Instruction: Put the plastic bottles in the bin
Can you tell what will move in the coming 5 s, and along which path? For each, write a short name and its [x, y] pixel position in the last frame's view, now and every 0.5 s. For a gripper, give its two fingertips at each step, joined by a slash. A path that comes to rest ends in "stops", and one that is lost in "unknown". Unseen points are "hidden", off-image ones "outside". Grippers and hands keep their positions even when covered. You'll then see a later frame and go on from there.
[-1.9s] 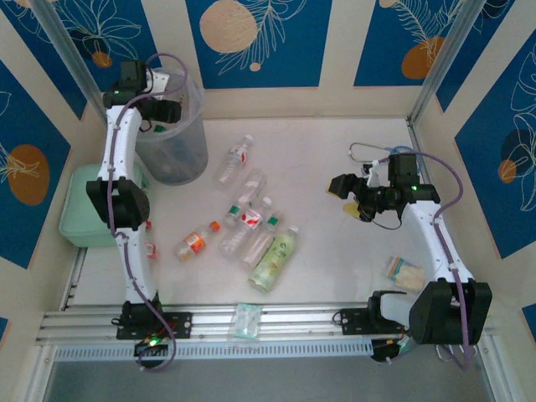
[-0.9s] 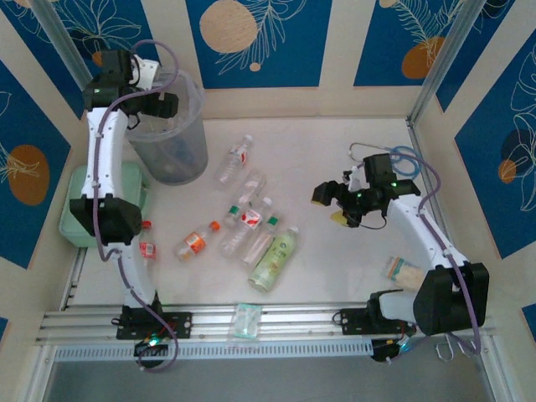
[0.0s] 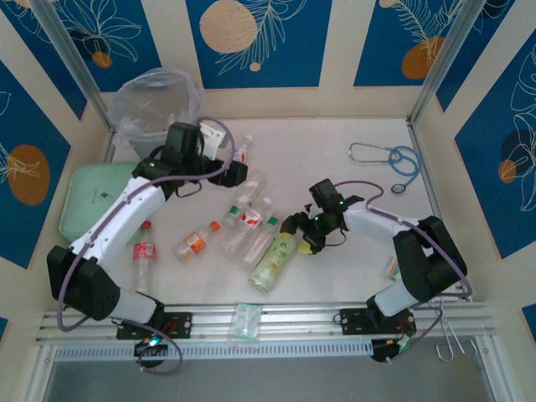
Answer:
pale green bottle: [274, 260] [279, 256] [289, 233] [299, 210] [301, 207] [293, 168] [213, 86] [161, 71] [161, 100] [164, 116] [166, 120]
robot's left gripper: [219, 160]/[244, 169] [222, 171]/[246, 177] [256, 182]/[274, 191] [291, 203]/[303, 212] [297, 205]/[303, 210] [294, 176]/[302, 182] [215, 86]/[227, 88] [140, 66]/[152, 66] [155, 102]/[165, 103] [150, 114]/[173, 117] [142, 105]/[171, 109]
robot's right gripper: [283, 236]/[299, 248] [288, 237]/[300, 246] [311, 204]/[322, 211] [306, 189]/[315, 193] [306, 186]/[315, 189] [321, 181]/[336, 190] [311, 190]/[325, 200] [310, 195]/[325, 205] [309, 199]/[324, 208] stops

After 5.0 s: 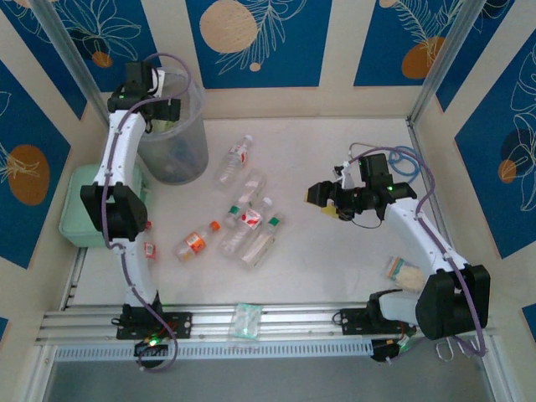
clear bottle with green collar: [261, 240] [261, 240] [261, 240] [261, 240] [261, 240] [261, 241] [261, 242] [279, 230] [298, 219] [298, 211] [295, 207]
robot's left gripper: [142, 106]/[171, 110] [159, 125]/[171, 127] [158, 131]/[170, 131] [139, 113]/[171, 116] [138, 97]/[174, 102] [205, 143]/[232, 152] [215, 173]/[240, 177] [221, 173]/[245, 176] [272, 185]/[286, 195] [292, 197]/[301, 207] [296, 202]/[301, 208]
robot's right gripper: [306, 200]/[322, 209] [306, 200]/[324, 209] [317, 191]/[337, 203] [314, 196]/[336, 208] [288, 214]/[309, 226] [277, 219]/[292, 230] [272, 220]/[285, 230] [286, 208]/[294, 215] [305, 185]/[312, 188] [300, 179]/[305, 179] [298, 176]/[303, 177]

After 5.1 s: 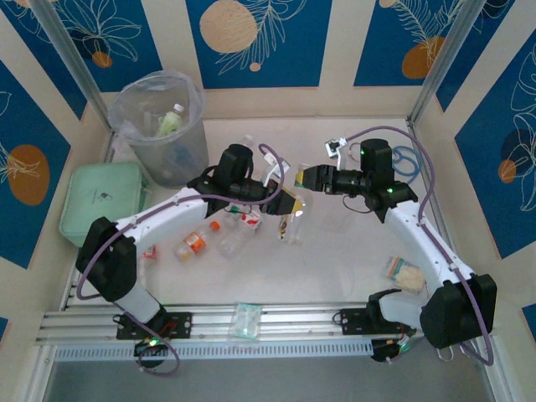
clear bottle with green collar: [295, 206] [267, 136] [183, 66] [168, 92] [169, 116] [170, 127] stops
clear bottle with red and white label: [245, 227] [245, 227] [245, 227] [245, 227] [245, 227] [245, 227] [245, 227] [245, 227] [245, 227] [245, 227] [261, 217]
robot's left gripper: [295, 199]/[300, 205] [264, 137]/[272, 142] [169, 54]/[184, 56] [160, 88]/[174, 88] [167, 116]/[180, 117] [165, 114]/[189, 117] [170, 116]/[182, 116] [174, 121]/[183, 120] [162, 111]/[184, 109] [140, 105]/[173, 107] [198, 152]/[226, 161]
robot's right gripper: [298, 177]/[306, 178] [318, 176]/[335, 180] [320, 187]/[338, 192] [324, 195]/[344, 198] [326, 194]/[348, 198] [327, 194]/[348, 198] [327, 194]/[348, 198] [323, 195]/[345, 200] [306, 201]/[328, 210] [263, 217]/[280, 226] [250, 211]/[264, 221]

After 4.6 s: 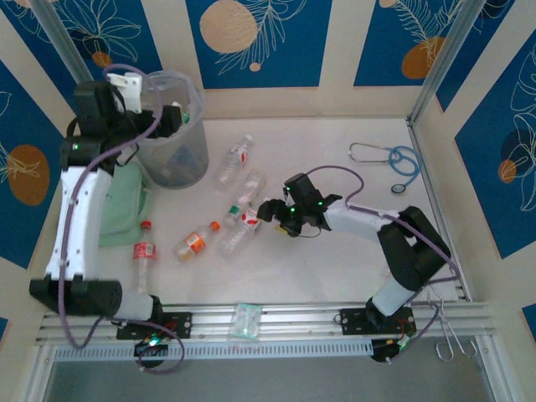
clear bottle with red and white label: [245, 227] [263, 215] [282, 203] [302, 201] [304, 202] [303, 199] [303, 194] [257, 115] [161, 65] [157, 93] [156, 103]
robot's left gripper: [145, 109]/[178, 111] [201, 157]/[228, 165] [224, 158]/[248, 166] [260, 170]/[278, 177] [290, 190]/[300, 197] [298, 196]/[304, 201] [299, 192]/[304, 196] [251, 115]/[260, 119] [155, 67]/[168, 68] [153, 90]/[165, 95] [145, 98]/[172, 109]
robot's right gripper: [261, 217]/[278, 227] [250, 211]/[263, 220] [282, 197]/[289, 202] [314, 189]/[317, 189] [312, 191]/[314, 190] [311, 188]/[313, 186] [310, 189]/[317, 185] [317, 186]/[333, 186] [307, 191]/[325, 191] [302, 195]/[321, 194] [300, 196]/[319, 195]

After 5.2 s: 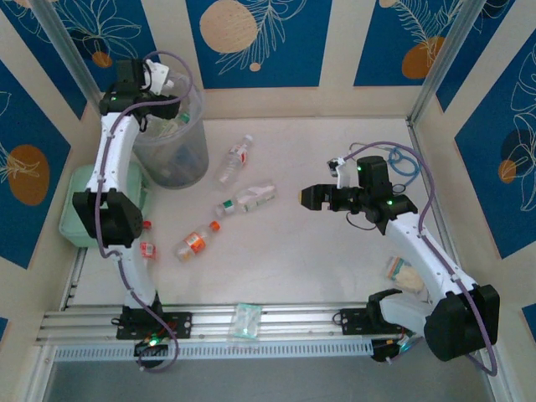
clear bottle with green collar: [248, 199] [248, 199] [248, 199] [248, 199] [248, 199] [248, 199] [248, 199] [248, 199] [248, 199] [248, 199] [250, 176]
robot's left gripper: [146, 95]/[172, 104] [149, 82]/[161, 83] [156, 101]/[163, 101] [150, 101]/[165, 102] [132, 83]/[166, 90] [247, 136]/[270, 158] [259, 176]/[276, 195] [261, 184]/[277, 201] [260, 176]/[277, 194] [250, 190]/[265, 206] [252, 180]/[262, 191]
robot's right gripper: [300, 196]/[319, 195] [298, 199]/[318, 197] [294, 200]/[314, 198] [291, 199]/[312, 198] [293, 190]/[313, 196] [320, 180]/[338, 191] [330, 184]/[348, 197] [331, 186]/[348, 199] stops

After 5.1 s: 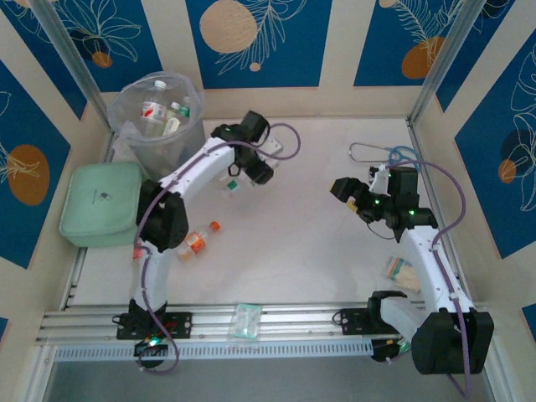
pale green bottle: [166, 123] [166, 123] [166, 123] [166, 123] [166, 123] [166, 125] [165, 131] [166, 134] [170, 133] stops
clear bottle with green collar: [173, 125] [173, 125] [173, 125] [173, 125] [173, 125] [173, 127] [172, 133] [173, 136] [176, 134] [179, 133] hidden
clear bottle with green collar: [250, 171] [183, 91] [171, 98] [167, 109] [167, 115] [168, 116] [167, 122] stops
gray bin with plastic liner: [161, 129] [161, 129] [161, 129] [161, 129] [161, 129] [161, 131] [161, 135] [162, 138] [166, 137] stops
robot's left gripper: [254, 166]/[264, 177] [184, 76]/[201, 82] [164, 78]/[181, 81] [152, 96]/[181, 106] [148, 83]/[171, 88] [158, 87]/[172, 89] [163, 97]/[176, 99] [178, 98]/[190, 100] [198, 96]/[211, 99] [186, 84]/[211, 89] [230, 86]/[258, 103]
robot's right gripper: [332, 189]/[349, 203] [332, 189]/[348, 203] [331, 189]/[348, 203] [328, 190]/[344, 204] [322, 192]/[339, 206] [318, 194]/[336, 207] [314, 194]/[333, 206] [315, 194]/[333, 206] [317, 194]/[335, 206] stops

